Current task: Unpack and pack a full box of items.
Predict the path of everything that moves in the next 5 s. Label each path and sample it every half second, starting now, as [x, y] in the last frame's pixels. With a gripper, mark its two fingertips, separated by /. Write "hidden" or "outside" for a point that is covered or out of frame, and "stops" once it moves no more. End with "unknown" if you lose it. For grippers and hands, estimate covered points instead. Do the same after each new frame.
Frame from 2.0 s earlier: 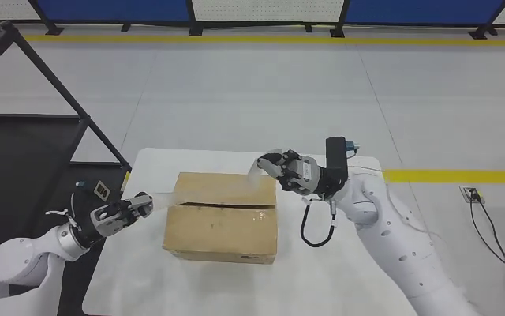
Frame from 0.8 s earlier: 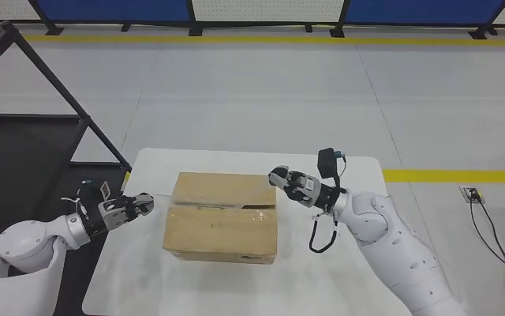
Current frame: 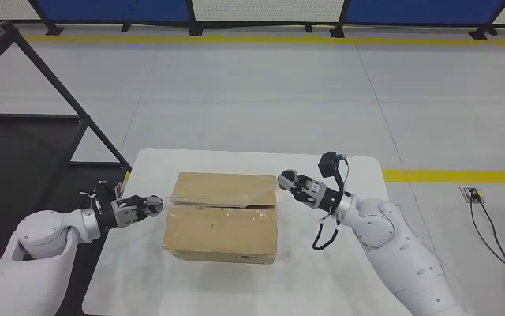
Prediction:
robot's left gripper: [163, 200]/[163, 199] [164, 201]/[164, 200] [163, 208]/[163, 194] [158, 207]/[157, 189] [144, 179]/[141, 173] [174, 191]/[174, 190] [180, 195]/[180, 194] [183, 193]/[183, 193] stops
robot's right gripper: [277, 177]/[277, 177] [278, 179]/[279, 179] [283, 180]/[283, 180] [283, 181]/[283, 181] [284, 182]/[285, 182] [285, 183]/[285, 182] [283, 189]/[283, 188] [283, 188]/[283, 188] [283, 192]/[284, 191] [282, 196]/[289, 184] [292, 191]/[300, 178]

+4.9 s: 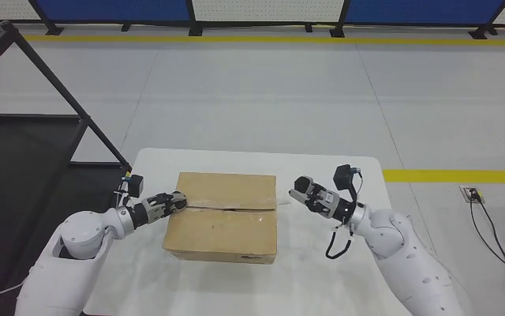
brown cardboard box: [223, 217] [223, 217] [223, 217] [223, 217] [223, 217] [223, 217] [223, 217] [223, 217] [223, 217] [223, 217] [233, 217]
robot's left gripper: [186, 195]/[186, 195] [186, 195]/[186, 195] [186, 195]/[186, 194] [186, 194]/[186, 194] [186, 191]/[186, 190] [169, 181]/[169, 180] [148, 186]/[148, 185] [138, 194]/[138, 194] [139, 197]/[139, 197] [152, 194]/[152, 194] [159, 194]/[159, 193]
robot's right gripper: [289, 193]/[296, 181] [275, 205]/[285, 174] [264, 220]/[270, 202] [263, 217]/[268, 200] [258, 199]/[266, 203] [242, 202]/[253, 206] [215, 202]/[235, 203] [195, 203]/[216, 204] [194, 202]/[213, 204] [221, 197]/[234, 202] [256, 194]/[259, 199]

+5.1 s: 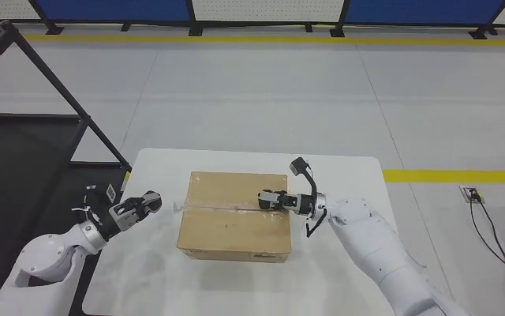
robot's left gripper: [160, 194]/[160, 194] [167, 195]/[167, 195] [177, 195]/[177, 195] [177, 195]/[177, 194] [180, 199]/[180, 198] [173, 198]/[173, 198] [164, 203]/[164, 203] [159, 207]/[158, 206] [161, 207]/[160, 206] [157, 201]/[157, 200] [146, 193]/[146, 193]
robot's right gripper: [260, 194]/[261, 198] [288, 199]/[283, 202] [293, 199]/[292, 209] [295, 185]/[294, 193] [248, 200]/[257, 205] [221, 195]/[239, 200] [194, 196]/[216, 199] [189, 195]/[211, 199] [214, 187]/[228, 192] [243, 187]/[249, 191] [275, 197]/[274, 193]

